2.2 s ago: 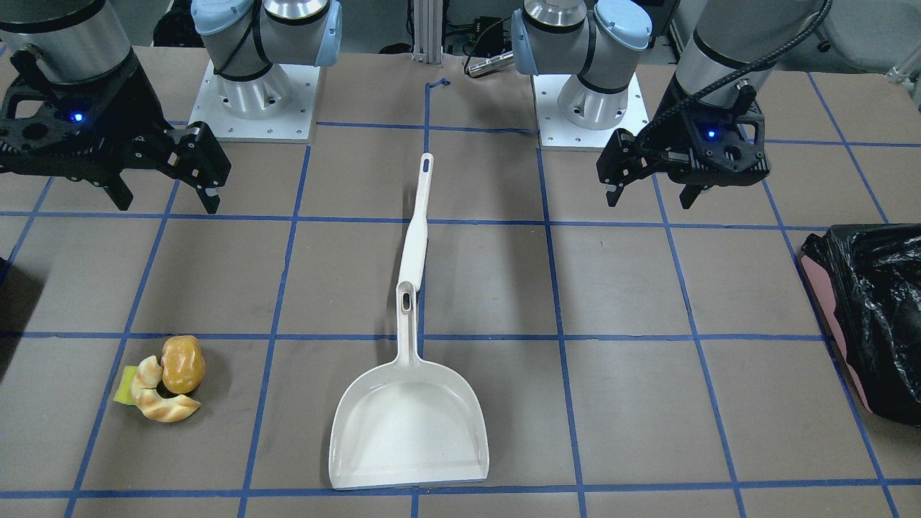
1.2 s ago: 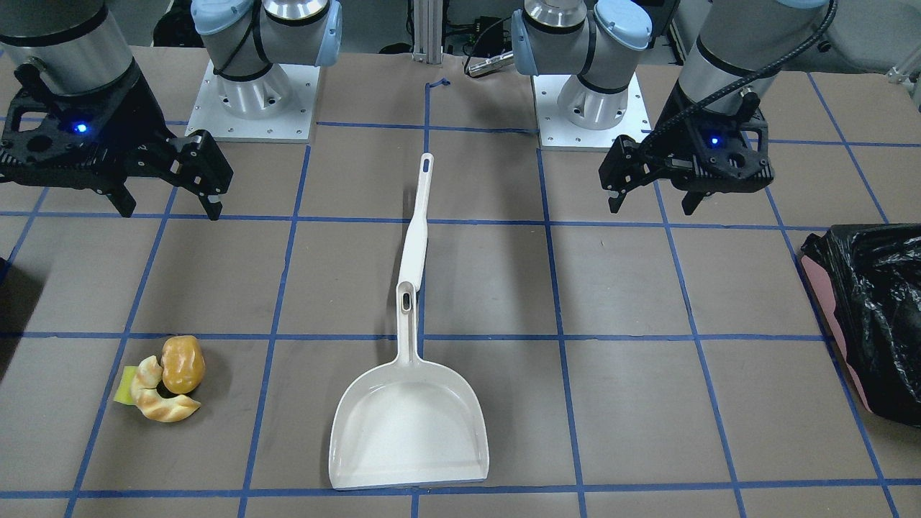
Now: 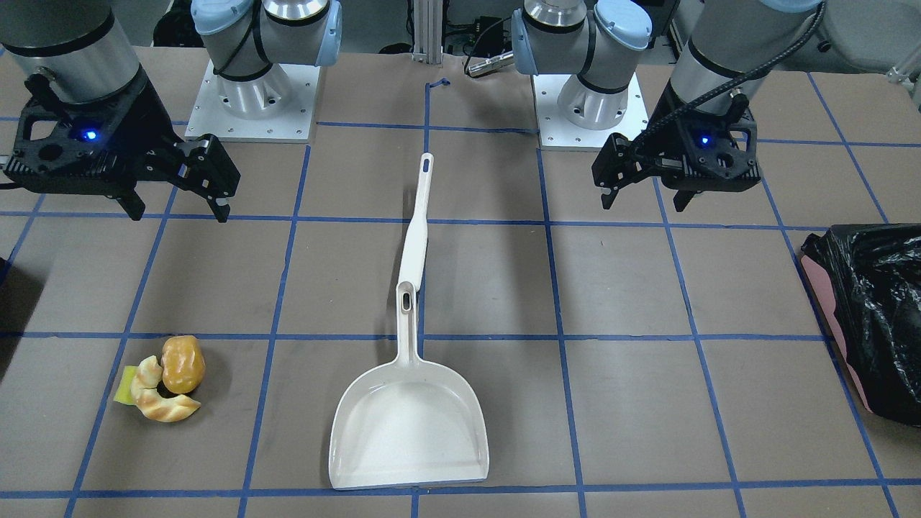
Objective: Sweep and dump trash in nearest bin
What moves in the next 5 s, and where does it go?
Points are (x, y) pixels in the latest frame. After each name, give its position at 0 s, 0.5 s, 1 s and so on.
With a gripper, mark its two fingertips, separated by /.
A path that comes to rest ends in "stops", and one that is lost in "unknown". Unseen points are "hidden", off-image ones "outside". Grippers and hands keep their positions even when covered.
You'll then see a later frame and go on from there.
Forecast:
white dustpan: (409, 411) (409, 411) (409, 411) (409, 411) (409, 411) (409, 411) (409, 411) (409, 411) (412, 411) (418, 411) (381, 414)
white hand brush: (416, 236) (416, 236) (416, 236) (416, 236) (416, 236) (416, 236) (416, 236) (416, 236) (421, 234) (431, 231) (446, 229)
robot's left gripper: (673, 207)/(607, 206) (603, 197)/(544, 192) (542, 178)/(487, 171) (489, 174)/(439, 164) (469, 161)/(425, 153) (460, 165)/(416, 157) (450, 171)/(411, 164) (445, 176)/(410, 170) (433, 176)/(419, 174) (439, 168)/(425, 167) (445, 154)/(431, 154)
robot's right gripper: (226, 218)/(147, 216) (291, 260)/(216, 262) (385, 308)/(318, 313) (426, 315)/(367, 323) (437, 322)/(385, 330) (426, 317)/(376, 326) (427, 314)/(378, 323) (424, 313)/(381, 321) (423, 314)/(391, 320) (418, 316)/(399, 319) (412, 317)/(392, 320)

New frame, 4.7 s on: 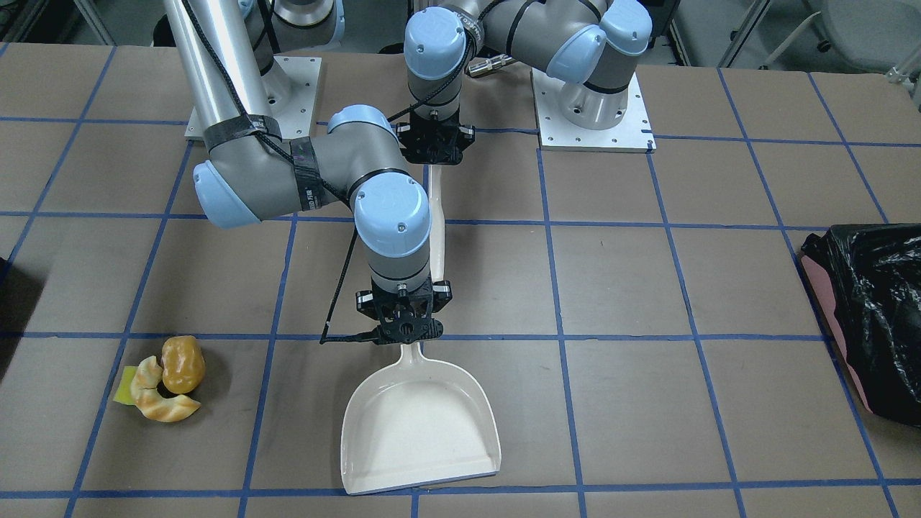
white dustpan: (417, 411) (359, 415) (300, 419) (216, 394) (126, 362) (69, 344) (35, 338) (31, 342) (43, 351) (55, 354) (67, 354)
white hand brush: (435, 227) (452, 230) (470, 233) (457, 278) (436, 334) (391, 369) (329, 389) (286, 397) (254, 398) (240, 391) (233, 381)
robot's left gripper: (443, 161)/(429, 160) (446, 150)/(432, 151) (459, 153)/(445, 154) (470, 190)/(454, 192) (446, 237)/(429, 239) (401, 274)/(384, 275) (339, 291)/(321, 292) (291, 301)/(273, 302) (260, 307)/(242, 308) (244, 295)/(227, 297) (238, 288)/(220, 290)
robot's right gripper: (418, 317)/(398, 319) (399, 318)/(378, 319) (311, 314)/(287, 318) (180, 287)/(152, 297) (63, 257)/(36, 273) outside outside outside outside outside outside

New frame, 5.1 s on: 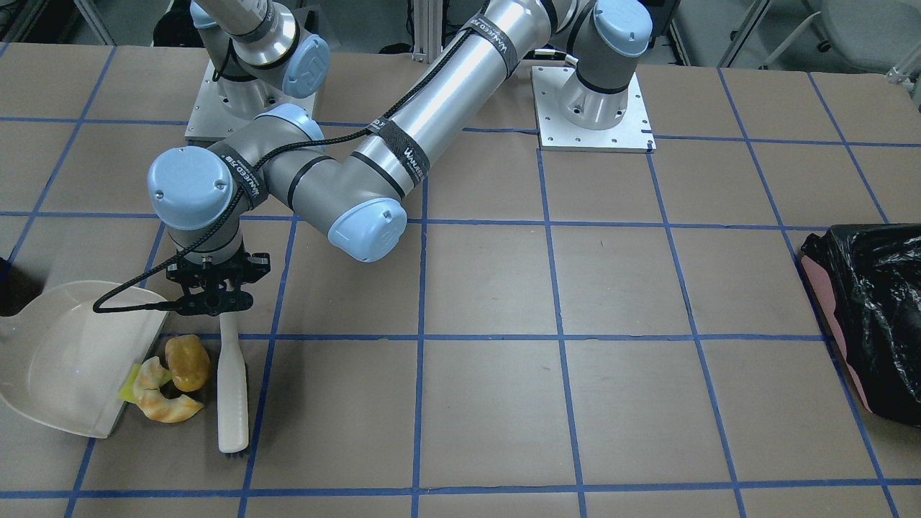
white hand brush: (232, 378) (203, 372) (174, 366) (149, 359) (134, 349) (119, 340) (133, 371) (160, 414) (158, 409) (156, 405) (145, 392)
yellow-brown potato: (189, 363) (173, 354) (157, 346) (144, 338) (140, 329) (136, 321) (134, 313) stops
curved croissant: (163, 396) (149, 404) (135, 411) (126, 417) (128, 414) (131, 411) (133, 411) (134, 411) (133, 409) (133, 407) (125, 400)
yellow-green sponge piece: (137, 384) (134, 386) (131, 387) (126, 390) (109, 394) (93, 399) stops
robot's left gripper: (237, 289)/(219, 291) (226, 295)/(209, 297) (194, 286)/(175, 287) (161, 271)/(142, 271) (133, 253)/(113, 252) (118, 237)/(97, 236) (156, 278)/(136, 277) (200, 331)/(181, 329) (216, 345)/(198, 342) (215, 340)/(198, 338) (182, 304)/(165, 301)

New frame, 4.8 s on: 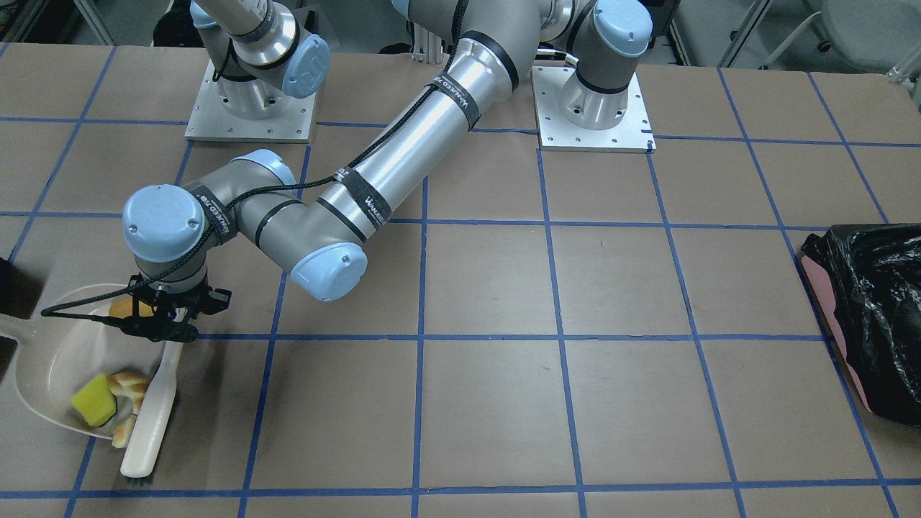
white dustpan: (82, 357) (85, 357) (88, 357) (85, 357) (77, 355) (34, 345) (10, 323) hidden hidden hidden hidden
white hand brush: (154, 401) (128, 373) (110, 350) (194, 395) (278, 425) (353, 355) (402, 298) (417, 273) (420, 263) (423, 254) (424, 251)
yellow-brown potato: (138, 308) (140, 310) (141, 312) (139, 311) (128, 307) (67, 290) (21, 279) hidden hidden hidden hidden
curved croissant: (132, 406) (110, 390) (89, 376) (89, 377) (81, 377) (24, 368) hidden hidden hidden hidden hidden
yellow-green sponge piece: (94, 400) (76, 388) (60, 377) (59, 377) (58, 377) hidden hidden hidden hidden hidden hidden
robot's left gripper: (195, 317)/(178, 315) (158, 277)/(140, 275) (147, 262)/(128, 258) (189, 280)/(170, 278) (301, 315)/(282, 315) (376, 255)/(358, 254) (425, 203)/(409, 201) (449, 186)/(435, 184) stops

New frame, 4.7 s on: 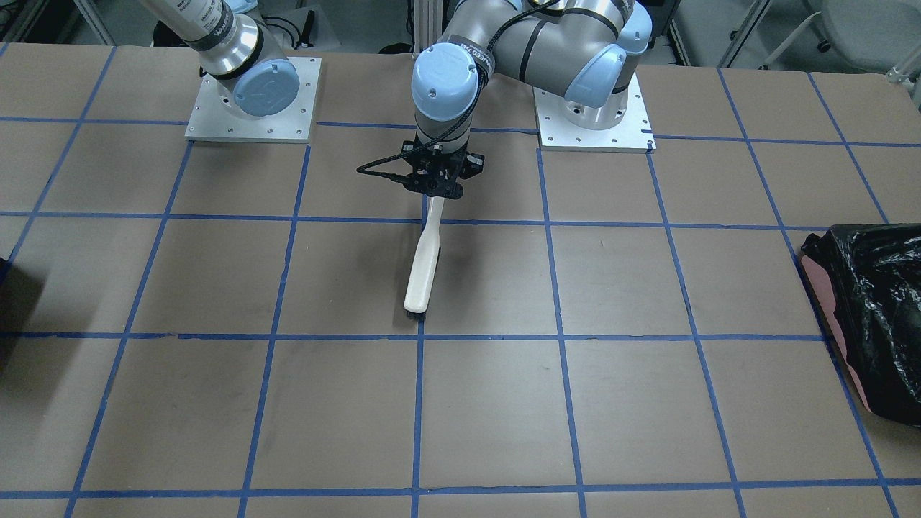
robot's left gripper: (449, 180)/(435, 178) (449, 181)/(435, 178) (444, 178)/(430, 176) (445, 178)/(427, 176) (451, 181)/(421, 176) (457, 194)/(404, 186) (548, 231)/(486, 235) (590, 235)/(526, 238) (647, 224)/(579, 222) (684, 206)/(616, 205) (678, 197)/(611, 197)
robot's right gripper: outside outside outside outside outside outside outside outside outside outside (19, 330)/outside

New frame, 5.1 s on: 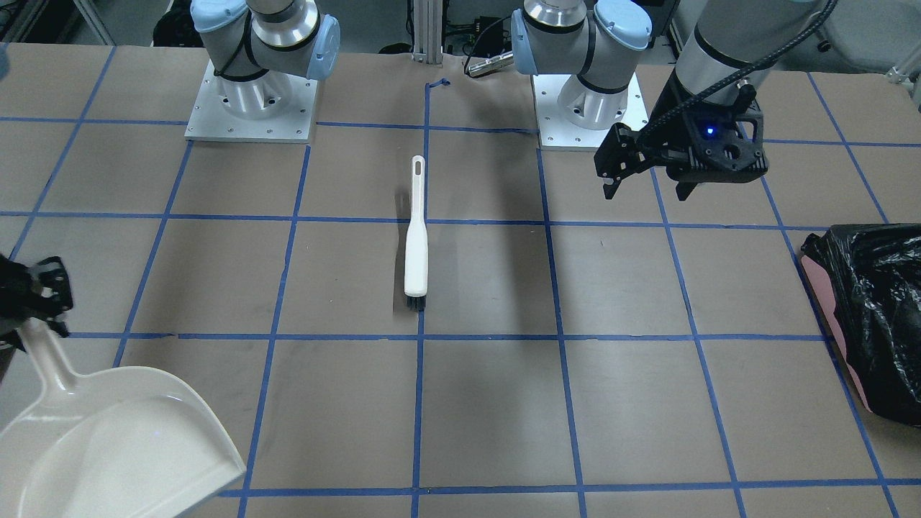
white dustpan: (111, 439) (251, 428) (351, 420) (375, 417) (399, 413) (416, 410) stops
robot's right gripper: (65, 333)/(35, 347) (255, 319)/(229, 326) (372, 312)/(349, 315) (410, 306)/(390, 308) (412, 304)/(392, 307) (414, 312)/(394, 315) (414, 313)/(394, 316) (415, 312)/(394, 314) (422, 310)/(387, 313) (423, 309)/(376, 314) (370, 319)/(308, 326)

